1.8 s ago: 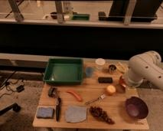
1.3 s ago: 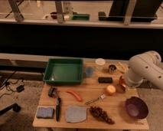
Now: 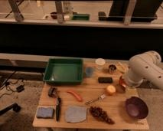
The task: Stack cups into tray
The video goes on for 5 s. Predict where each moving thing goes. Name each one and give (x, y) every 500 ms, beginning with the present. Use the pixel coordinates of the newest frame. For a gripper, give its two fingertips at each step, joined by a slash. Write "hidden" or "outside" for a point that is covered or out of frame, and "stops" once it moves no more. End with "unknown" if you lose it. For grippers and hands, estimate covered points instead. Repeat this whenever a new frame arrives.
robot's right gripper: (128, 96)/(123, 77) (127, 94)/(123, 76) (125, 89)/(121, 71) (120, 87)/(116, 70) (114, 81)/(111, 65) (110, 77)/(107, 63) (108, 76)/(108, 63) (109, 75)/(111, 63) (111, 75)/(112, 64) (111, 76)/(112, 64) (111, 77)/(113, 66)

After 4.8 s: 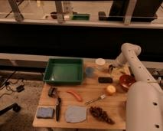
small metal cup: (112, 69) (112, 69) (112, 69) (112, 69) (111, 69) (112, 69) (114, 69) (112, 66) (110, 63) (107, 61) (101, 62)
robot's right gripper: (111, 76)/(113, 65) (111, 77)/(112, 66) (111, 77)/(112, 66) (110, 76)/(111, 68) (110, 74)/(110, 71) (111, 73)/(111, 71) (113, 71)/(114, 68) (116, 68)/(116, 65) (114, 65)/(114, 62) (109, 65)/(108, 61) (102, 67)/(101, 63)

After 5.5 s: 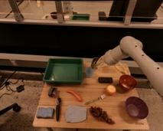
small metal cup: (95, 63) (91, 65) (89, 66) (88, 67) (87, 67) (88, 68) (89, 67) (89, 68) (89, 68) (89, 71) (89, 71)
robot's right gripper: (97, 67)/(97, 64) (94, 68)/(93, 65) (90, 70)/(89, 66) (89, 70)/(88, 67) (88, 71)/(87, 68) (89, 71)/(88, 68) (89, 70)/(89, 67) (90, 71)/(89, 68) (90, 73)/(88, 66) (92, 76)/(88, 62) (92, 76)/(88, 62)

